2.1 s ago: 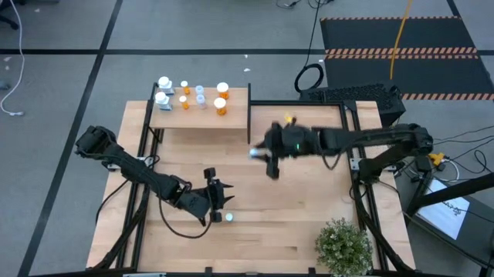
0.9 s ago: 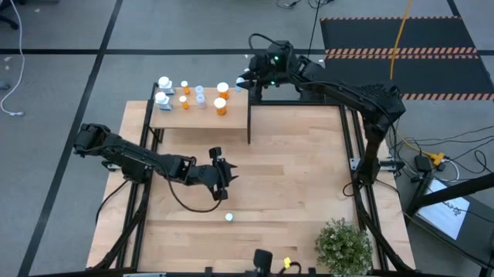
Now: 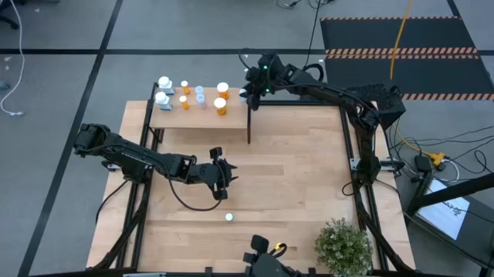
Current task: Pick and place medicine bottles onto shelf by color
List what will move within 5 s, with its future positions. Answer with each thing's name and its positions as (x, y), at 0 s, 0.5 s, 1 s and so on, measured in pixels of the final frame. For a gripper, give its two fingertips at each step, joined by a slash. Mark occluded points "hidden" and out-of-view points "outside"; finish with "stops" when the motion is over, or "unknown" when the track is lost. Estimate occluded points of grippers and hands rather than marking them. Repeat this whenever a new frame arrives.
robot's left gripper: (237, 168)/(238, 177) (237, 168)/(238, 177) (237, 168)/(238, 177) (237, 168)/(238, 177) (237, 168)/(238, 177) (237, 169)/(238, 178) (236, 180)/(236, 188) (230, 197)/(231, 206) (215, 223)/(216, 234) (214, 228)/(216, 242) (217, 228)/(218, 241)
robot's right gripper: (240, 95)/(242, 90) (239, 96)/(241, 91) (239, 96)/(241, 92) (239, 98)/(241, 92) (239, 97)/(241, 92) (246, 101)/(250, 91) (270, 146)/(273, 134) (279, 189)/(279, 176) (279, 211)/(278, 197) (276, 213)/(275, 200) (275, 211)/(274, 198)

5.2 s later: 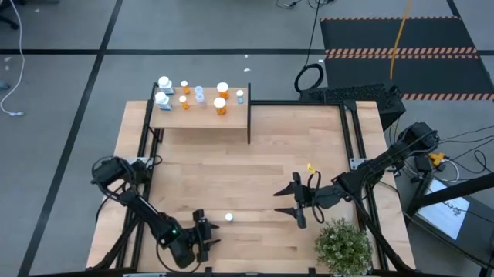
small blue bottle with white cap: (229, 218) (229, 218) (229, 218) (229, 218) (229, 217) (229, 217) (230, 216) (229, 215) (229, 214) (229, 213) (233, 205)
robot's left gripper: (219, 227)/(220, 239) (221, 221)/(222, 233) (222, 211)/(223, 222) (225, 210)/(225, 222) (227, 208)/(228, 219) (231, 208)/(232, 220) (232, 208)/(232, 219) (231, 211)/(231, 220) (231, 211)/(231, 218) (232, 211)/(232, 217) (235, 203)/(236, 209)
robot's right gripper: (274, 210)/(274, 196) (273, 207)/(273, 193) (273, 206)/(272, 193) (271, 201)/(270, 188) (271, 201)/(270, 188) (271, 201)/(270, 188) (271, 201)/(270, 188) (271, 201)/(270, 188) (270, 201)/(270, 187) (268, 192)/(269, 180) (247, 200)/(249, 188)

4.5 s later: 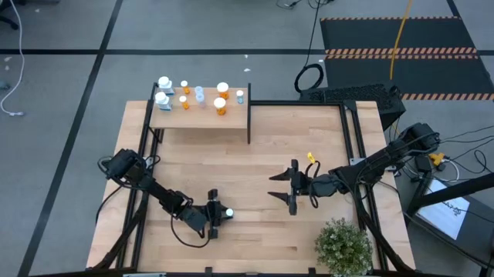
small blue bottle with white cap: (229, 213) (233, 205) (235, 199) (236, 195) (236, 195) (236, 195) (237, 195) (241, 190) (244, 163) (245, 129) (244, 112)
robot's left gripper: (232, 211)/(232, 217) (235, 203)/(236, 209) (238, 197)/(238, 203) (238, 193)/(239, 199) (238, 193)/(238, 199) (238, 193)/(238, 199) (238, 190)/(240, 202) (227, 183)/(230, 199) stops
robot's right gripper: (268, 192)/(269, 180) (247, 200)/(249, 188) (237, 201)/(239, 189) (234, 201)/(235, 190) (233, 198)/(233, 189) (233, 197)/(233, 191) (234, 197)/(234, 191) (237, 193)/(237, 187) (242, 166)/(242, 160) (239, 132)/(240, 127) (243, 109)/(245, 104)

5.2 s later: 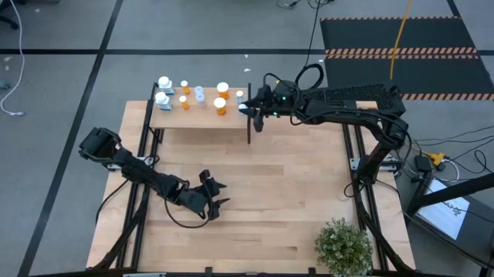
robot's left gripper: (226, 187)/(229, 199) (229, 174)/(232, 186) (231, 164)/(235, 176) (232, 164)/(235, 176) (232, 165)/(235, 177) (232, 165)/(235, 177) (231, 166)/(233, 178) (223, 163)/(226, 176) (216, 164)/(217, 170) (215, 167)/(215, 167) (208, 175)/(208, 175)
robot's right gripper: (239, 110)/(241, 105) (239, 101)/(241, 96) (235, 106)/(237, 102) (236, 107)/(238, 103) (236, 108)/(238, 104) (235, 108)/(238, 102) (238, 105)/(241, 97) (259, 137)/(259, 127) (286, 148)/(286, 145) (297, 155)/(297, 155) (298, 160)/(298, 160)

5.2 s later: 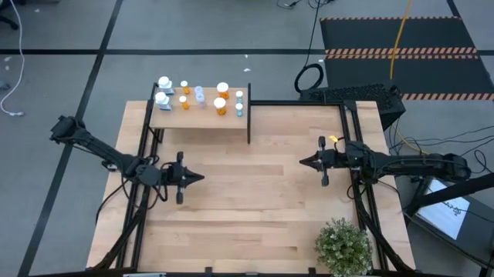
robot's left gripper: (205, 178)/(205, 178) (199, 179)/(199, 179) (198, 174)/(198, 175) (198, 174)/(198, 174) (198, 173)/(198, 173) (198, 173)/(198, 173) (198, 173)/(198, 173) (196, 174)/(196, 174) (191, 173)/(191, 174) (191, 167)/(191, 167) (191, 168)/(191, 168)
robot's right gripper: (299, 161)/(299, 161) (302, 160)/(302, 160) (306, 161)/(306, 161) (309, 154)/(309, 154) (309, 164)/(309, 164) stops

